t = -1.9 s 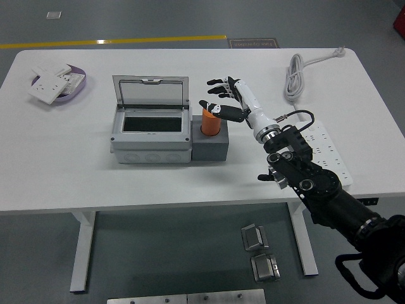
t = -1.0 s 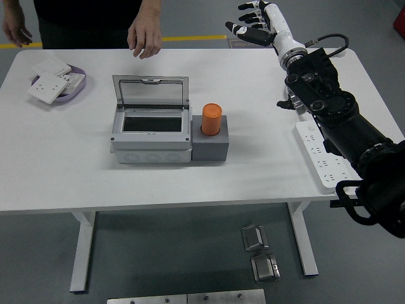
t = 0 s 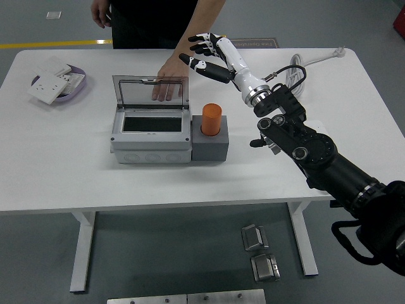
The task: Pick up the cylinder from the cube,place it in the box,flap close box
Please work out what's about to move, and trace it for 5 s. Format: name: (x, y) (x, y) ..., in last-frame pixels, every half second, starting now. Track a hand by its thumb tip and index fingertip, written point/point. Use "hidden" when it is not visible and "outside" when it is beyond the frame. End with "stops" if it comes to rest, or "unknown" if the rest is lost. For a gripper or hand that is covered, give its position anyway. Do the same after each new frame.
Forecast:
orange cylinder: (211, 120) (211, 120) (211, 120) (211, 120) (211, 120) (211, 120) (211, 120) (212, 120) (213, 121) (211, 106) (184, 96)
robot hand: (180, 56)/(189, 39) (186, 90)/(194, 72) (198, 98)/(206, 83) (193, 108)/(200, 91) (192, 116)/(199, 95) (193, 120)/(200, 98) (193, 121)/(198, 100) (199, 116)/(199, 101) (201, 112)/(197, 106) (200, 96)/(196, 91) (170, 91)/(165, 82)
human hand on the left: (106, 25)/(103, 27) (99, 40)/(93, 42) (97, 43)/(93, 46) stops

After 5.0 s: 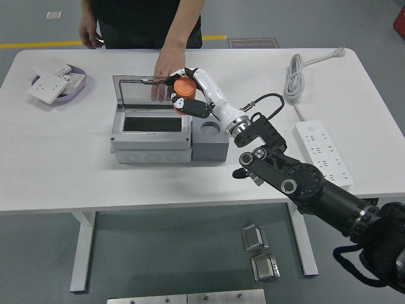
orange cylinder: (184, 96) (173, 93) (182, 104) (183, 112) (185, 114) (185, 110) (185, 110) (189, 120) (188, 122) (185, 119) (182, 119)
grey box with clear lid: (152, 125) (153, 125) (157, 126) (158, 130) (160, 131) (161, 132) (161, 129) (161, 128) (164, 131) stops
grey cube with round recess: (210, 138) (211, 138) (214, 139) (217, 139) (219, 139) (220, 139) (220, 139) (220, 139) (222, 139) stops
robot hand: (170, 91)/(165, 82) (152, 94)/(147, 89) (161, 102)/(157, 98) (162, 112)/(158, 108) (164, 115)/(160, 111) (164, 110)/(159, 106) (164, 111)/(159, 107) (171, 125)/(165, 118) (171, 127)/(164, 120) (167, 123)/(160, 117) (162, 122)/(156, 111)
human hand on the right: (155, 85)/(154, 100) (157, 86)/(155, 101) (157, 88)/(156, 103) (144, 90)/(151, 101) (145, 92)/(152, 103) (139, 92)/(157, 96) (138, 82)/(159, 95) (138, 80)/(161, 100) (144, 86)/(158, 100) (148, 84)/(159, 98) (150, 81)/(159, 96)

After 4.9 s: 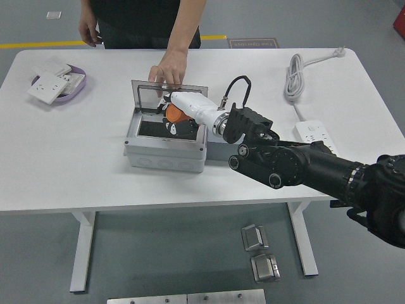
orange cylinder: (182, 116) (184, 129) (182, 129) (171, 128) (171, 131) (179, 133) stops
robot hand: (164, 119)/(157, 113) (156, 134)/(153, 106) (130, 132)/(127, 100) (123, 105)/(122, 72) (147, 78)/(151, 48) (162, 87)/(168, 60) (153, 111)/(158, 84) (136, 127)/(138, 99) (128, 128)/(130, 98) (143, 111)/(146, 79) (195, 86)/(204, 55)
human hand on the left: (97, 43)/(94, 47) (97, 42)/(94, 46) (97, 39)/(94, 42) (104, 30)/(100, 33) (106, 32)/(102, 35) (102, 39)/(99, 42) (101, 41)/(98, 44) (100, 40)/(97, 43) (76, 31)/(74, 35) (42, 20)/(41, 25) outside
human hand on the right: (150, 81)/(159, 97) (148, 80)/(158, 94) (205, 87)/(212, 103) (192, 117)/(198, 129) (183, 96)/(184, 108) (176, 80)/(175, 95) (160, 89)/(160, 105) (159, 87)/(160, 101) (134, 77)/(137, 86) (97, 61)/(104, 67) outside

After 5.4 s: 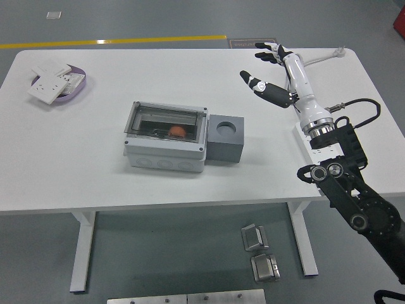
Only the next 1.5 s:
robot hand: (241, 73)/(256, 45) (287, 72)/(305, 46) (309, 77)/(327, 55) (311, 71)/(328, 52)

